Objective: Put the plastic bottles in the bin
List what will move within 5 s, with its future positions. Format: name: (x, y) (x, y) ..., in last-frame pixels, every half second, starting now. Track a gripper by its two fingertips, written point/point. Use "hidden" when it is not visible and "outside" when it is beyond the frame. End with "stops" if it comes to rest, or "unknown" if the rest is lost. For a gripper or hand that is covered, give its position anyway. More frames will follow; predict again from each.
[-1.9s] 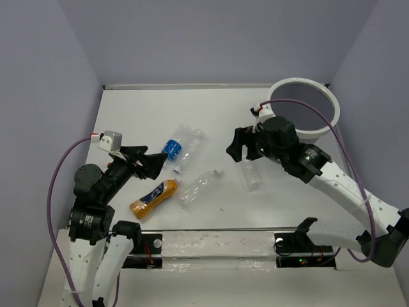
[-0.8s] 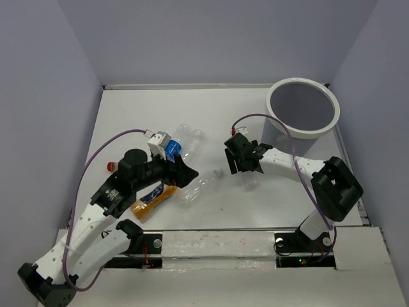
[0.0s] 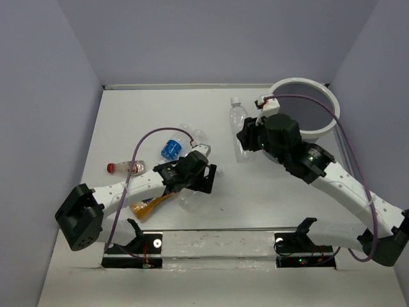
clear plastic bottle: (241, 130) (279, 120) (302, 114) hidden hidden hidden hidden hidden hidden hidden hidden
clear plastic bottle: (200, 188) (201, 187) (205, 179) (216, 161) (228, 160) (237, 138) (300, 93) (302, 114) (302, 107) (295, 105) (282, 113)
robot's left gripper: (190, 180)/(211, 186) (193, 185)/(212, 192) (197, 186)/(209, 190) (211, 157)/(222, 162) (226, 158)/(235, 165) (217, 153)/(234, 164) (160, 142)/(182, 148) (145, 149)/(169, 150) (131, 152)/(155, 147) (160, 143)/(183, 141) (181, 143)/(201, 144)
robot's right gripper: (239, 133)/(248, 130) (312, 74)/(323, 76) (300, 92)/(323, 99) (254, 131)/(265, 126) (228, 151)/(235, 144) (231, 134)/(238, 131) (312, 71)/(327, 78) (302, 79)/(326, 86) (195, 148)/(208, 138) (208, 156)/(223, 154) (218, 150)/(233, 149)

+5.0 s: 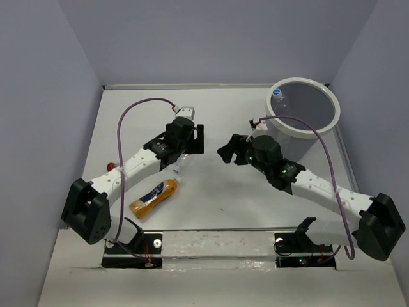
clear plastic bottle: (190, 151) (192, 152) (197, 153) (212, 143) (221, 148) (225, 144) (286, 109) (309, 108) (309, 117) stops
robot's left gripper: (181, 143)/(201, 144) (182, 152)/(201, 154) (191, 159)/(201, 161) (204, 148)/(215, 151) (213, 161)/(222, 166) (211, 157)/(226, 168) (168, 139)/(190, 147) (154, 145)/(177, 149) (141, 146)/(165, 146) (131, 147)/(156, 144) (138, 147)/(162, 145)
robot's right gripper: (218, 150)/(233, 149) (222, 149)/(235, 148) (225, 148)/(240, 146) (226, 146)/(242, 144) (216, 144)/(233, 143) (217, 134)/(226, 134) (320, 69)/(334, 76) (313, 82)/(339, 90) (228, 98)/(250, 97) (181, 133)/(200, 136) (171, 136)/(187, 142)

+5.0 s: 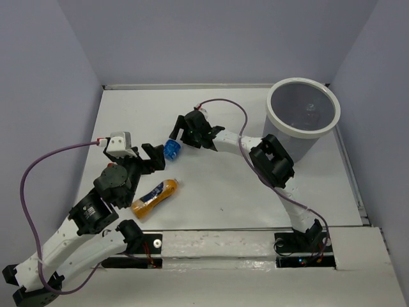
clear bottle with blue label: (175, 144) (180, 128) (295, 76) (302, 99) (292, 110) (289, 112) (290, 112) (290, 112) (290, 112) hidden (290, 112)
orange bottle with dark label: (154, 198) (154, 198) (154, 198) (154, 198) (154, 198) (154, 198) (154, 198) (157, 199) (179, 182) (274, 82) (307, 83)
robot's left gripper: (138, 147)/(162, 145) (139, 147)/(164, 145) (141, 146)/(165, 146) (155, 145)/(177, 152) (152, 145)/(174, 146) (116, 146)/(136, 132) (93, 133)/(112, 117) (92, 135)/(111, 119) (106, 154)/(120, 135) (115, 177)/(126, 158) (121, 180)/(130, 161)
robot's right gripper: (171, 136)/(187, 142) (175, 125)/(186, 130) (286, 49)/(303, 55) (301, 89)/(319, 92) (264, 90)/(284, 87) (178, 186)/(181, 173) (152, 205)/(150, 184) (156, 209)/(153, 192) (174, 194)/(174, 183) (260, 85)/(275, 79) (301, 78)/(314, 79)

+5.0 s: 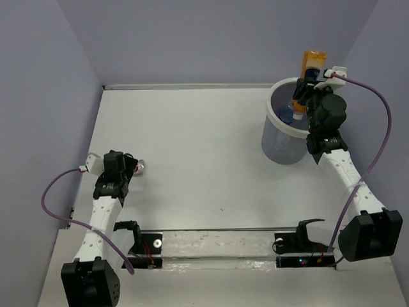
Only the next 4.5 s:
orange bottle with dark label: (307, 83) (296, 109) (292, 120) stops
small bottle with red cap: (127, 168) (127, 168) (133, 165) (148, 150) (175, 154) (201, 153) (258, 119) (317, 93) (304, 103) (295, 104)
robot's left gripper: (121, 180)/(130, 161) (124, 183)/(133, 164) (129, 175)/(135, 161) (140, 156)/(146, 149) (182, 153)/(189, 153) (187, 152)/(196, 154) (168, 133)/(185, 140) (150, 142)/(171, 145) (144, 141)/(166, 144) (148, 126)/(168, 133)
robot's right gripper: (301, 78)/(314, 79) (300, 83)/(322, 90) (274, 99)/(290, 97) (213, 137)/(226, 129) (186, 148)/(200, 143) (197, 137)/(204, 135) (269, 85)/(280, 86) (322, 77)/(334, 81) (303, 76)/(331, 81) (298, 112)/(319, 103)

